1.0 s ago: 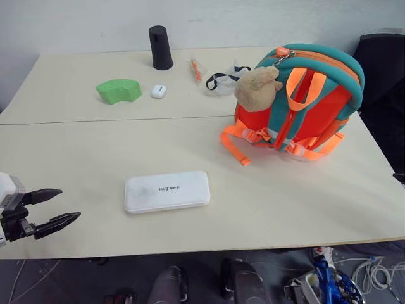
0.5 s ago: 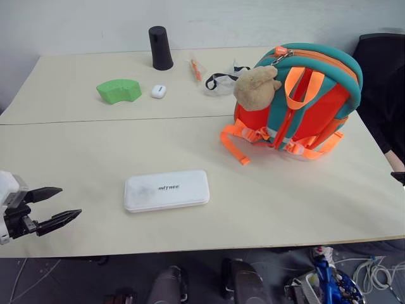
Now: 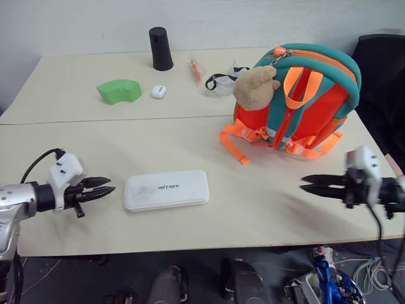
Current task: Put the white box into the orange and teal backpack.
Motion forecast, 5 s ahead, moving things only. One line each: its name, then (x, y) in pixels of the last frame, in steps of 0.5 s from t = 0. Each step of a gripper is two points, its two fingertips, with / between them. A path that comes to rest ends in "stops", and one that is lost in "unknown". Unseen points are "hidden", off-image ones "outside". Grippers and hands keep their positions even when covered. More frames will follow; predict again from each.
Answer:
white box: (167, 191) (178, 187) (183, 186) (189, 184) (191, 181) (194, 177) (191, 175) (179, 162) (175, 146) (168, 133) (156, 110)
orange and teal backpack: (297, 98) (304, 100) (303, 100) (302, 100) (302, 100) (302, 100) (302, 100) (302, 100) (301, 98) (296, 108) (287, 139)
beige plush keychain: (256, 88) (263, 89) (262, 89) (261, 89) (261, 89) (261, 89) (261, 89) (261, 89) (260, 84) (256, 95) (249, 143)
left gripper: (116, 188)/(111, 180) (139, 187)/(137, 183) (141, 188)/(135, 182) (143, 189)/(134, 181) (161, 181)/(153, 180) (179, 177)/(172, 179) (181, 177)/(175, 180) (167, 171)/(162, 172) (163, 159)/(158, 160) (158, 145)/(153, 146) (147, 122)/(142, 124)
right gripper: (301, 179)/(300, 187) (242, 182)/(246, 184) (238, 183)/(241, 185) (234, 184)/(237, 186) (232, 187)/(235, 189) (232, 188)/(234, 190) (240, 189)/(244, 187) (273, 159)/(287, 148) (277, 116)/(296, 112) (272, 119)/(285, 118) (281, 161)/(290, 157)

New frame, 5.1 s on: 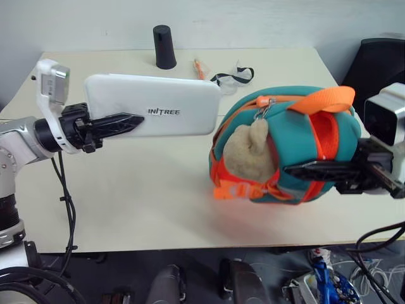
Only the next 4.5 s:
white box: (153, 105) (173, 115) (198, 134) (249, 148) hidden hidden hidden hidden hidden hidden
orange and teal backpack: (285, 145) (286, 156) (287, 156) (285, 155) (283, 153) (281, 150) (279, 149) (275, 149) (270, 147) (272, 153)
beige plush keychain: (248, 153) (246, 163) (240, 169) (237, 167) (234, 165) (230, 163) (221, 150) (187, 132) (182, 179) (189, 177)
left gripper: (144, 118)/(139, 119) (160, 129)/(156, 127) (188, 146)/(185, 139) (239, 157)/(237, 149) (234, 169)/(234, 146) (227, 180)/(226, 141) (232, 167)/(223, 133) (193, 136)/(186, 118) (185, 183)/(182, 168) (194, 181)/(188, 166)
right gripper: (283, 170)/(290, 165) (271, 191)/(280, 184) (265, 192)/(273, 186) (261, 191)/(270, 184) (256, 187)/(265, 181) (250, 183)/(259, 178) (251, 180)/(261, 176) (263, 175)/(273, 171) (265, 171)/(275, 167) (254, 186)/(263, 181)

